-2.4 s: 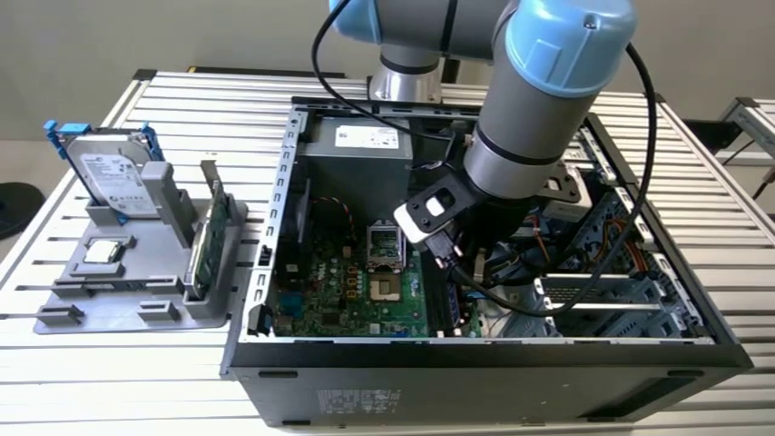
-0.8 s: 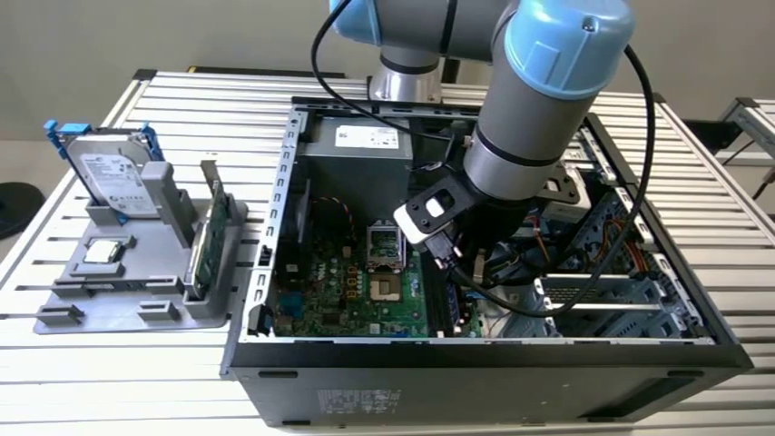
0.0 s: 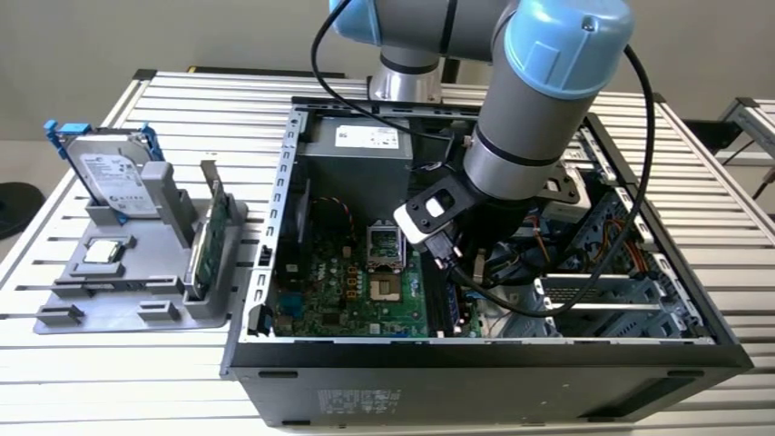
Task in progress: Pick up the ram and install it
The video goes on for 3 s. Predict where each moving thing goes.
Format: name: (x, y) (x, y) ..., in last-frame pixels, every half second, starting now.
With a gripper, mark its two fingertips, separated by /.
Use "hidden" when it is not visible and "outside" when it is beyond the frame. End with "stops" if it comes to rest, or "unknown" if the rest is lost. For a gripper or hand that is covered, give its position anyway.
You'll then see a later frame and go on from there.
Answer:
gripper: (454, 280)/(454, 280) (454, 280)/(454, 280) (457, 272)/(457, 272) (461, 262)/(461, 262) (465, 251)/(465, 251) stops

